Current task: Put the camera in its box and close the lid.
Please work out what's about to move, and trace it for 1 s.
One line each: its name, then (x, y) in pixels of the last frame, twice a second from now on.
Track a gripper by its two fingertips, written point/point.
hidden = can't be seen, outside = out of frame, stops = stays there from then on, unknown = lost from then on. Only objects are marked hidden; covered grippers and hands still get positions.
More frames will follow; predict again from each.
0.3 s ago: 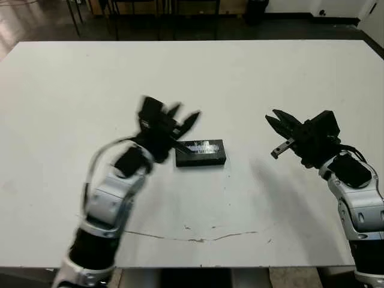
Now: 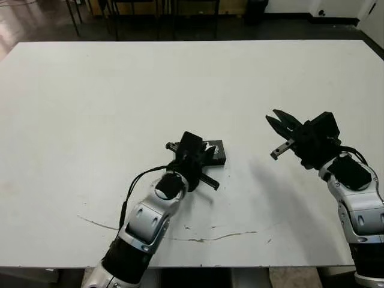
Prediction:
left gripper: (207, 143)/(216, 146) (205, 144)/(214, 148) (169, 85)/(181, 89)

